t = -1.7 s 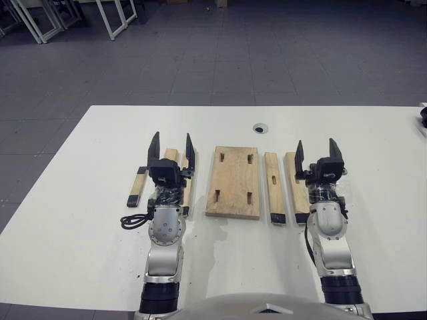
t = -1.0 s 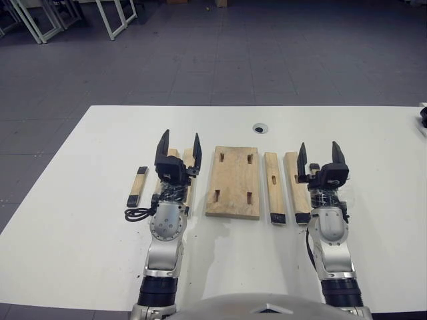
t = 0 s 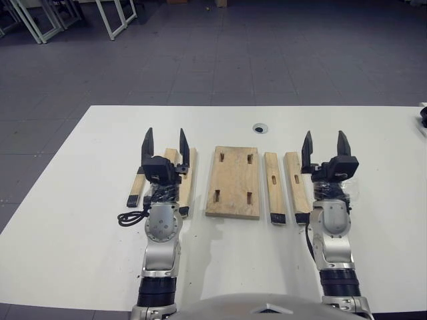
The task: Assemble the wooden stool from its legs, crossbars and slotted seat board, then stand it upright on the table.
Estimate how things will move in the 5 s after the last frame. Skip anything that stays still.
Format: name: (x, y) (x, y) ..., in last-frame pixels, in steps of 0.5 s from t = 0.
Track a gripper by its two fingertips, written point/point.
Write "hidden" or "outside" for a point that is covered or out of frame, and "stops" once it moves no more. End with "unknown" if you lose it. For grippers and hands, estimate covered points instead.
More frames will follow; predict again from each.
short wooden crossbar with black ends: (320, 184) (320, 184) (317, 182) (283, 167) (246, 160) (236, 172) (184, 159) (144, 155) (154, 160) stops
left gripper: (151, 127)/(181, 128) (153, 135)/(181, 135) (155, 139)/(181, 139) (194, 145)/(210, 144) (226, 150)/(234, 149) (213, 149)/(224, 151) (162, 138)/(170, 140) (129, 137)/(136, 138) (143, 143)/(150, 145) (126, 125)/(138, 124) (132, 114)/(145, 113)
right gripper: (309, 131)/(340, 131) (314, 169)/(342, 169) (315, 189)/(333, 188) (288, 182)/(298, 176) (256, 179)/(265, 167) (249, 191)/(258, 177) (258, 195)/(269, 179) (268, 197)/(279, 181) (269, 200)/(280, 184) stops

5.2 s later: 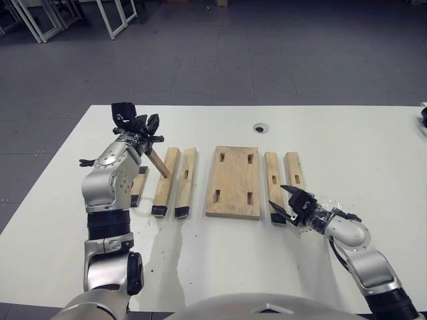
short wooden crossbar with black ends: (156, 159) (159, 159) (159, 159) (154, 132) (145, 87) (188, 91) (230, 95) (233, 98) (242, 110) (254, 120) (247, 122)
slotted wooden leg: (166, 181) (166, 181) (166, 181) (170, 155) (176, 111) (225, 117) (273, 122) (276, 126) (282, 135) (287, 137) (276, 132)
wooden seat board with four slots: (234, 182) (234, 182) (234, 182) (234, 182) (234, 182) (234, 182) (234, 182) (234, 182) (234, 182) (234, 182) (229, 193)
left gripper: (145, 115)/(157, 115) (112, 60)/(128, 59) (137, 159)/(158, 158) (153, 178)/(174, 176) (164, 143)/(179, 140) (197, 155)/(211, 157) (230, 167)/(242, 173) (229, 169)/(242, 176) (210, 153)/(220, 159) (197, 177)/(216, 183) (194, 193)/(211, 200)
right gripper: (268, 200)/(280, 185) (268, 200)/(280, 185) (272, 200)/(284, 186) (267, 191)/(281, 178) (257, 174)/(274, 165) (259, 162)/(270, 157) (262, 151)/(266, 148) (257, 148)/(256, 143) (260, 150)/(258, 145) (264, 152)/(268, 147) (257, 149)/(265, 140)

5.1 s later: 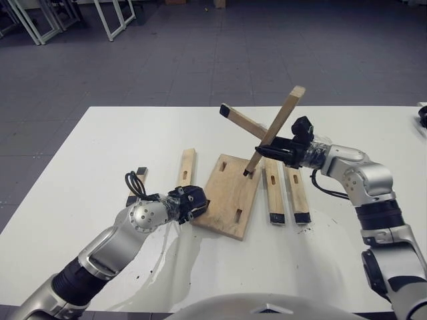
short wooden crossbar with black ends: (245, 122) (244, 135) (238, 146) (241, 141) (241, 139) (240, 139) (240, 139) (240, 139) (244, 141) (246, 142) (251, 143)
slotted wooden leg: (274, 131) (274, 142) (264, 149) (268, 146) (269, 145) (269, 144) (269, 144) (270, 144) (274, 145) (277, 146) (282, 147)
slotted wooden leg: (184, 183) (183, 183) (183, 183) (182, 182) (182, 181) (182, 181) (182, 181) (186, 182) (201, 183) (200, 183) (204, 178)
slotted wooden leg: (298, 187) (298, 187) (298, 187) (298, 187) (298, 187) (298, 187) (298, 187) (298, 187) (302, 183) (319, 152) (331, 96)
wooden seat board with four slots: (228, 196) (225, 201) (224, 201) (225, 199) (225, 199) (225, 199) (225, 199) (226, 199) (230, 201) (232, 202) (237, 205)
left gripper: (193, 195)/(209, 202) (188, 195)/(203, 203) (188, 195)/(203, 203) (189, 192)/(203, 200) (187, 191)/(203, 199) (185, 190)/(203, 200) (178, 191)/(199, 202) (164, 199)/(184, 209) (179, 203)/(193, 212) (181, 202)/(195, 209) (180, 199)/(196, 208)
right gripper: (256, 149)/(264, 139) (258, 159)/(266, 147) (250, 167)/(258, 155) (263, 170)/(272, 159) (283, 140)/(295, 133) (307, 88)/(323, 86) (320, 77)/(340, 78) (297, 202)/(316, 198) (300, 204)/(317, 201) (316, 175)/(333, 175) (323, 125)/(343, 126)

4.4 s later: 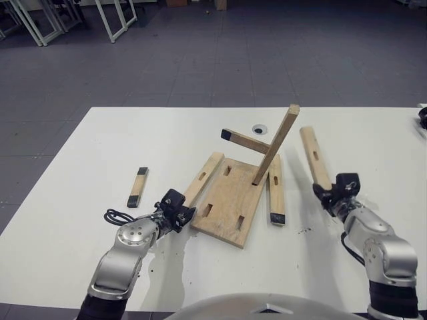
short wooden crossbar with black ends: (246, 141) (250, 143) (255, 145) (254, 147) (247, 148) stops
slotted wooden leg: (276, 145) (281, 147) (286, 148) (285, 146) (275, 139) (273, 137) (273, 137) (273, 137) (275, 138) (280, 138) (275, 138)
slotted wooden leg: (199, 184) (203, 179) (207, 175) (209, 172) stops
slotted wooden leg: (276, 188) (281, 190) (286, 191) (292, 192) (301, 192) (305, 191) stops
slotted wooden leg: (317, 163) (328, 107) (340, 51) (318, 28) (259, 68) (228, 108) (215, 129) (207, 147) (207, 152) (212, 149) (211, 153)
wooden seat board with four slots: (231, 201) (236, 204) (241, 207) (249, 209) (260, 209) stops
left gripper: (181, 202)/(195, 209) (180, 200)/(196, 208) (178, 197)/(197, 208) (192, 203)/(211, 218) (210, 200)/(226, 216) (213, 150)/(225, 155) (217, 127)/(228, 127) (212, 140)/(222, 145) (213, 146)/(221, 155) (220, 143)/(225, 155) (219, 147)/(225, 159)
right gripper: (314, 185)/(331, 185) (321, 135)/(341, 136) (328, 85)/(351, 87) (312, 74)/(335, 73) (275, 126)/(293, 117) (267, 167)/(278, 152) (263, 186)/(268, 167) (264, 206)/(269, 186) (266, 221)/(271, 200) (265, 227)/(270, 206) (266, 224)/(271, 204)

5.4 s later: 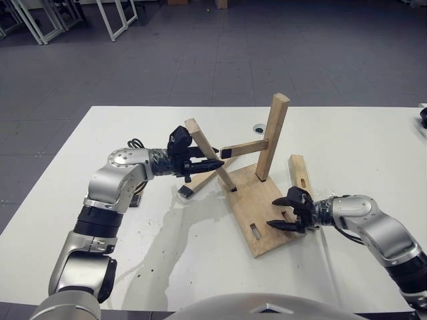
short wooden crossbar with black ends: (244, 149) (245, 148) (245, 148) (248, 147) (251, 145) (254, 144) (254, 141) stops
short wooden crossbar with black ends: (137, 187) (137, 187) (137, 187) (137, 187) (137, 187) (137, 187) (137, 187) hidden (137, 187) (139, 185) (172, 140)
slotted wooden leg: (272, 138) (272, 137) (272, 136) (276, 135) (281, 134) (283, 134) (284, 131) stops
slotted wooden leg: (211, 155) (214, 153) (216, 151) (221, 148) (225, 146) (228, 145) (227, 140) (227, 137) stops
wooden seat board with four slots: (261, 209) (261, 208) (261, 207) (262, 205) (262, 203) (264, 202) (263, 198) stops
left gripper: (218, 151)/(224, 163) (220, 149)/(227, 160) (223, 147)/(230, 157) (225, 145)/(234, 154) (228, 142)/(238, 152) (231, 141)/(241, 152) (202, 148)/(216, 162) (165, 163)/(186, 175) (119, 199)/(142, 199) (130, 197)/(141, 197) (156, 158)/(169, 163)
right gripper: (266, 223)/(272, 203) (249, 188)/(255, 166) (232, 153)/(238, 130) (228, 127)/(238, 103) (233, 121)/(245, 97) (243, 138)/(249, 114) (264, 144)/(274, 121) (281, 160)/(295, 142) (284, 166)/(299, 154) (264, 173)/(280, 158) (238, 116)/(251, 103)

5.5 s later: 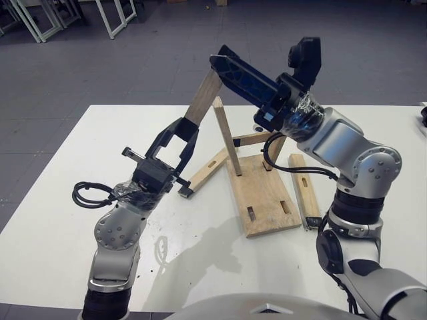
short wooden crossbar with black ends: (206, 95) (209, 99) (247, 122) (284, 144) (321, 166) (330, 164) (332, 161) (328, 159) stops
slotted wooden leg: (306, 191) (306, 191) (306, 191) (306, 191) (306, 191) (317, 185) stops
left gripper: (181, 119)/(197, 129) (185, 122)/(202, 132) (179, 132)/(195, 142) (172, 143)/(188, 153) (165, 153)/(181, 163) (164, 151)/(180, 161) (163, 150)/(179, 159) (163, 150)/(179, 159) (162, 153)/(179, 161) (162, 157)/(179, 165) (162, 158)/(179, 167)
right gripper: (211, 59)/(222, 48) (213, 61)/(228, 52) (251, 90)/(264, 83) (288, 120)/(300, 114) (325, 150)/(336, 145) (334, 148)/(345, 144) (341, 130)/(353, 128) (336, 107)/(349, 107) (340, 118)/(354, 119) (338, 155)/(361, 157) (308, 197)/(336, 197)

